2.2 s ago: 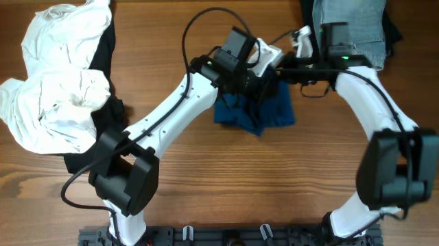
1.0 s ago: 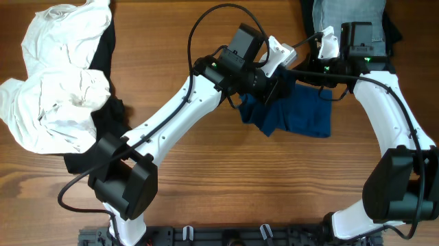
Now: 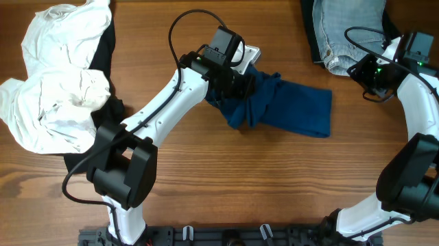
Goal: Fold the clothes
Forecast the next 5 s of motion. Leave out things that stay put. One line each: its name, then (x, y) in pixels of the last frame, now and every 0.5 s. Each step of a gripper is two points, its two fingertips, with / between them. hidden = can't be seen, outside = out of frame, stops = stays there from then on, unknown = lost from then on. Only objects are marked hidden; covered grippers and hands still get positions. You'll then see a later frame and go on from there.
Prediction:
dark blue shirt: (270, 103) (243, 98) (217, 93) (212, 93) (212, 93) (212, 92) (225, 95) (228, 95) (228, 91) stops
robot's left gripper: (253, 90)/(253, 90) (206, 75)/(206, 75) (156, 78)/(157, 78) (153, 79)/(153, 79) (153, 79)/(154, 79) (166, 74)/(166, 74) (227, 67)/(228, 67) (237, 70)/(241, 70) (220, 67)/(251, 65) (154, 45)/(185, 34) (129, 54)/(160, 41)
robot's right gripper: (348, 71)/(356, 78) (341, 77)/(348, 83) (318, 74)/(320, 76) (279, 76)/(279, 76) (273, 81)/(274, 81) (267, 86)/(267, 86) (260, 87)/(260, 87) (260, 87)/(260, 87) (259, 86)/(259, 86) (258, 82)/(261, 84) (262, 66)/(279, 67)

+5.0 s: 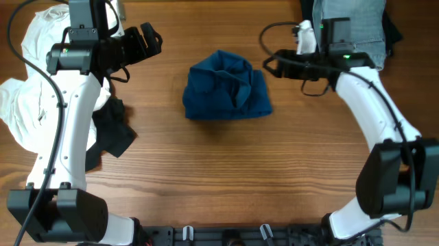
robot's left gripper: (129, 54)/(160, 41) (112, 58)/(144, 45) (107, 62)/(142, 50) (107, 61)/(142, 50) (105, 63)/(140, 52) (95, 67)/(130, 55) (92, 68)/(127, 56) stops
robot's right gripper: (262, 66)/(279, 67) (241, 87)/(248, 85) (265, 72)/(265, 72) (269, 90)/(269, 90) (258, 61)/(274, 60) (238, 96)/(254, 87) (242, 95)/(249, 90) (258, 106)/(258, 106) (262, 105)/(263, 105) (265, 71)/(291, 73) (251, 82)/(271, 88)

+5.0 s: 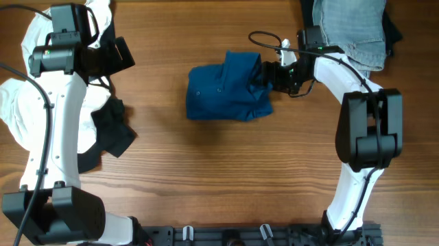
dark blue shirt: (229, 89) (215, 90) (209, 92) (238, 41) (269, 13) (339, 1) (348, 2) (352, 11) (356, 18) (357, 21) (357, 22)
robot's left gripper: (92, 71)/(127, 58) (92, 71)/(127, 58) (93, 71)/(128, 59) (93, 71)/(128, 59) (93, 71)/(128, 59) (93, 68)/(127, 56) (93, 68)/(127, 55) (93, 64)/(128, 51) (94, 63)/(129, 50) stops
robot's right gripper: (251, 82)/(271, 88) (239, 90)/(243, 92) (235, 89)/(236, 89) (243, 35)/(244, 35) outside outside outside (369, 5)/(369, 6) (352, 32)/(355, 43) (368, 22)/(380, 47) outside

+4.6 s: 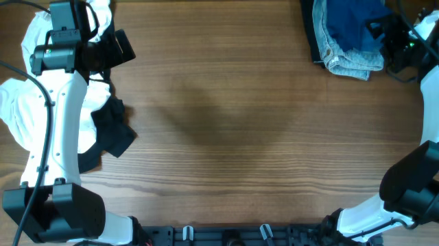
robot's right gripper: (367, 22)/(382, 44) outside (341, 14)/(367, 22) (342, 17)/(369, 24) outside (310, 32)/(337, 26) (307, 44)/(332, 53) (280, 45)/(317, 33) (289, 114)/(325, 99) (287, 136)/(322, 124) (289, 136)/(324, 123)

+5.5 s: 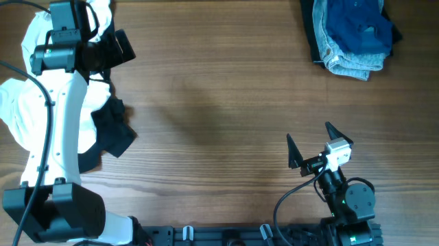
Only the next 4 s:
robot's left gripper: (94, 62)/(129, 49) (94, 57)/(129, 44) (98, 81)/(133, 73) (104, 119)/(138, 114) (104, 126)/(139, 122) (103, 128)/(138, 124) (108, 133)/(142, 129) stops

